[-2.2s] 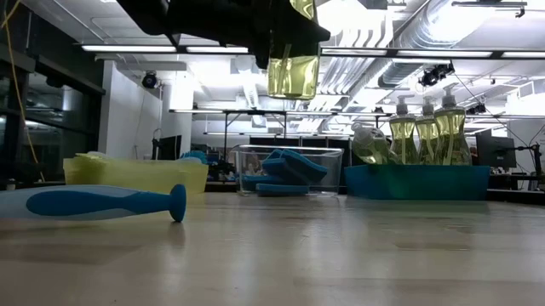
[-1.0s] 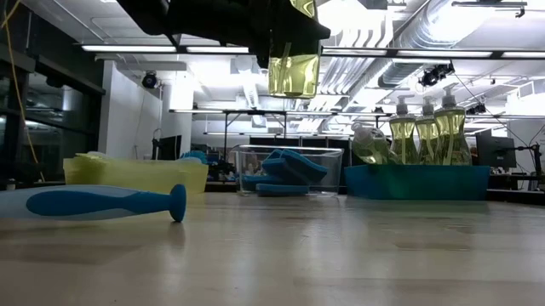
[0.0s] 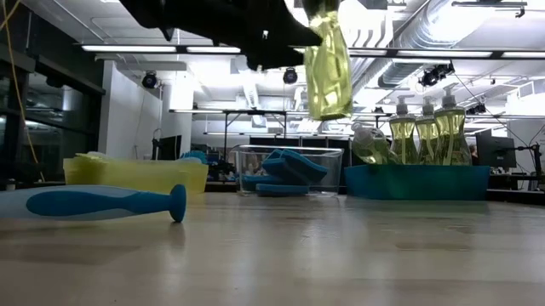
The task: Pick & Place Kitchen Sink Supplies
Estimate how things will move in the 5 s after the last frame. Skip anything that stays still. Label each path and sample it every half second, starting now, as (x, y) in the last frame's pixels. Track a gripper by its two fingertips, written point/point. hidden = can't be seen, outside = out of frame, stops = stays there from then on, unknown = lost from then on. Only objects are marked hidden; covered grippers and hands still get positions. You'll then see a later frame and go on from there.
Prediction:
yellow soap pump bottle: (327, 58) (341, 81) (356, 104) (370, 127) (378, 136) stops
robot's left gripper: (307, 58)/(319, 40) (288, 72)/(300, 60) (288, 72)/(300, 59) (287, 74)/(300, 60) (287, 74)/(300, 60) (287, 74)/(300, 60) (287, 74)/(300, 60) (266, 74)/(279, 61) (204, 92)/(207, 77) (123, 96)/(119, 73) (48, 117)/(35, 89)
robot's right gripper: (309, 3)/(307, 15) (336, 27)/(343, 30) (348, 75)/(361, 75) (355, 103)/(369, 105) (364, 124)/(378, 124) (359, 122)/(378, 124) (357, 104)/(378, 108) (368, 35)/(383, 50) outside/(379, 12) outside/(359, 12) outside/(352, 13)

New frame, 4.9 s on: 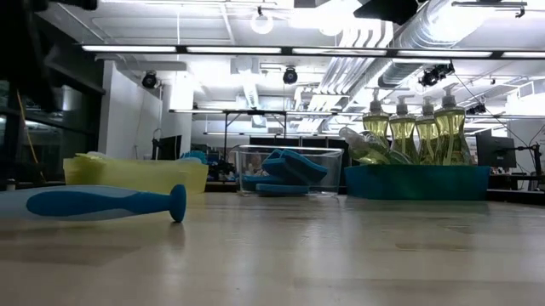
blue and white dish brush: (72, 203) (72, 203) (72, 203) (72, 203) (72, 203) (72, 204) (72, 206) (73, 207) (83, 206) (107, 205) (125, 165)
robot's left gripper: (66, 106)/(56, 76) (6, 167)/outside outside outside outside outside outside outside outside (37, 224)/(34, 224) (94, 143)/(94, 144)
robot's right gripper: outside/(352, 15) outside/(365, 19) (420, 9)/(391, 44) (448, 14)/(418, 50) (454, 10)/(426, 40) (463, 12)/(436, 41) (463, 25)/(435, 50) (441, 58)/(421, 76) (430, 78)/(415, 92) (421, 94)/(420, 95) (417, 96)/(416, 97)

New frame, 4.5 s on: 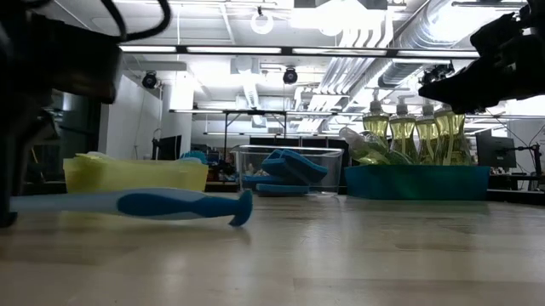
blue and white dish brush: (107, 205) (125, 165) (143, 126) (150, 96) (132, 109) (138, 130) (139, 145) (138, 156) stops
robot's left gripper: (37, 224)/(34, 224) (94, 143)/(94, 144) (124, 103)/(124, 105) (149, 91)/(150, 93) (125, 120)/(126, 121) (126, 129)/(128, 130) (125, 149)/(126, 149) (124, 151)/(126, 153) (130, 152)/(133, 153) (141, 150)/(144, 150) (209, 117)/(212, 108)

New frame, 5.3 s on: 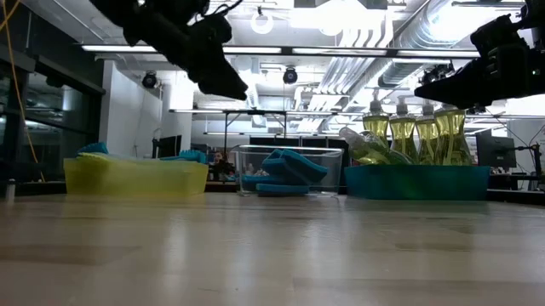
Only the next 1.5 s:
robot's left gripper: (242, 98)/(243, 90) (198, 105)/(194, 92) (163, 87)/(154, 70) (145, 82)/(128, 66)

